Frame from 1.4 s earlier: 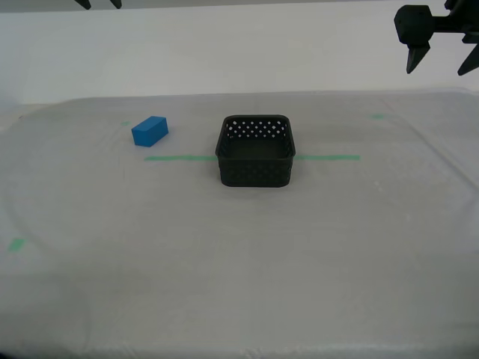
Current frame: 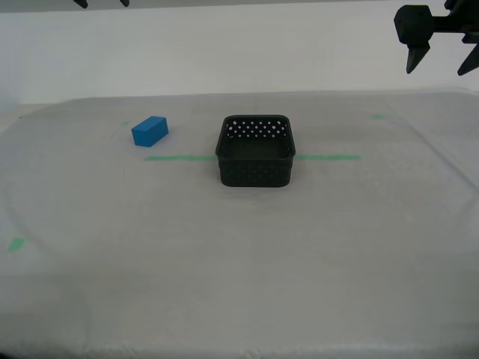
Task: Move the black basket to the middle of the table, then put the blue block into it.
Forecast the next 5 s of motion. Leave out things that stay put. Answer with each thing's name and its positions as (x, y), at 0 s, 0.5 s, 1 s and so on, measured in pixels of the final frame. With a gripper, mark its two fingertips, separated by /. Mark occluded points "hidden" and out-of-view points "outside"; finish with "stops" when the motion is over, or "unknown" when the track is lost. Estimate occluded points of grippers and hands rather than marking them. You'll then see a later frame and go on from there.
left gripper: (85, 8)/(127, 7) (91, 30)/(131, 30) (95, 43)/(135, 42) (99, 48)/(137, 48) (103, 55)/(140, 55) (115, 75)/(149, 74) (126, 92)/(159, 91) (129, 106)/(162, 106) (134, 120)/(165, 120) (139, 128)/(169, 128) (143, 131)/(173, 134)

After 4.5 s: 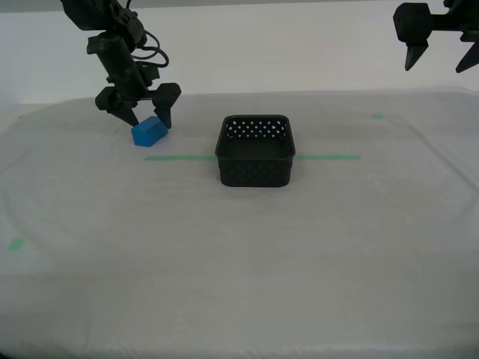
blue block: (150, 132) (150, 132) (150, 132) (150, 132) (150, 132) (150, 132) (150, 132) (150, 127) (150, 110) (165, 100) (202, 93)
left gripper: (139, 128)/(169, 129) (143, 131)/(173, 134) (143, 133)/(173, 138) (142, 133)/(171, 138) (143, 132)/(170, 137) (143, 132)/(167, 137) (144, 131)/(165, 136) (143, 125)/(163, 131) (142, 108)/(164, 114) (157, 98)/(180, 103) (192, 92)/(216, 95)

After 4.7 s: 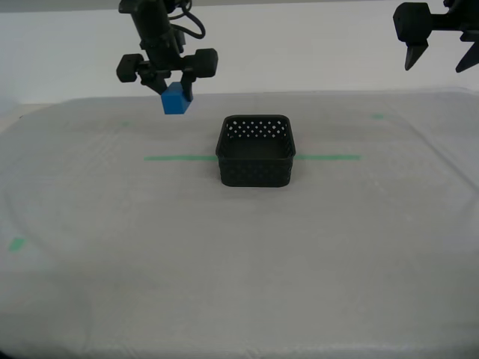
blue block: (176, 98) (220, 90) (246, 93) (249, 108) (247, 117) (246, 119) (248, 128) (250, 139) (252, 144) (253, 149) (253, 149)
left gripper: (167, 96)/(190, 101) (209, 90)/(233, 92) (235, 94)/(260, 96) (237, 109)/(262, 112) (235, 117)/(260, 120) (234, 119)/(259, 121) (236, 121)/(261, 122) (236, 123)/(265, 121) (233, 123)/(271, 121) (231, 123)/(276, 120) (231, 119)/(277, 115)

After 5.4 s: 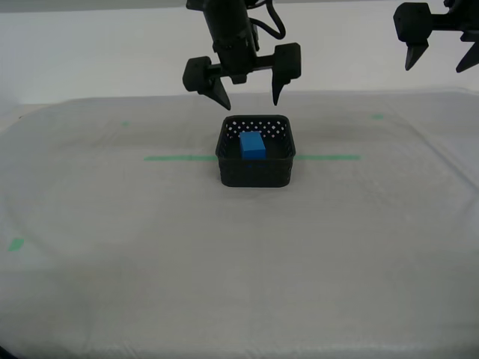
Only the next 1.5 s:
left gripper: (230, 110)/(275, 105) (214, 85)/(261, 80) (193, 65)/(239, 59) (179, 55)/(225, 49)

